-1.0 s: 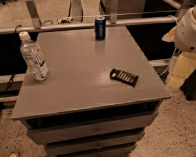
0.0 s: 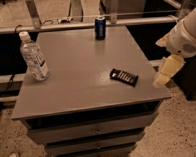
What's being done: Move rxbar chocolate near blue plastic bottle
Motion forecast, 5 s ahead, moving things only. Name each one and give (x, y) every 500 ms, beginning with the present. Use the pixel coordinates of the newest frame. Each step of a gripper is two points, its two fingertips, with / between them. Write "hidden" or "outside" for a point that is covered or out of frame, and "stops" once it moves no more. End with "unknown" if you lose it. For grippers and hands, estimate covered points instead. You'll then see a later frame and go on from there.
black rxbar chocolate bar: (124, 77) (124, 77) (124, 77) (124, 77) (124, 77) (124, 76) (126, 71) (130, 61) (131, 58) (115, 60) (99, 61)
robot gripper: (156, 86)/(156, 44) (144, 86)/(149, 52) (134, 88)/(141, 58) (128, 88)/(136, 63) (125, 84)/(130, 68) (125, 80)/(127, 72) (128, 75)/(130, 66) (132, 66)/(134, 56) (134, 63)/(135, 53) (118, 64)/(120, 55) (102, 65)/(103, 55)

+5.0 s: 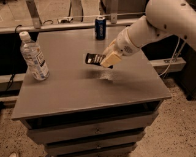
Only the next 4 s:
black rxbar chocolate bar: (99, 61) (86, 63) (72, 66) (66, 70) (64, 73) stops
robot gripper: (102, 65)/(103, 55) (88, 67)/(90, 58) (74, 71)/(76, 62) (69, 74)/(70, 65) (66, 77)/(68, 68) (65, 79)/(69, 66) (65, 84)/(73, 57) (73, 81)/(81, 48) (87, 73)/(93, 37)

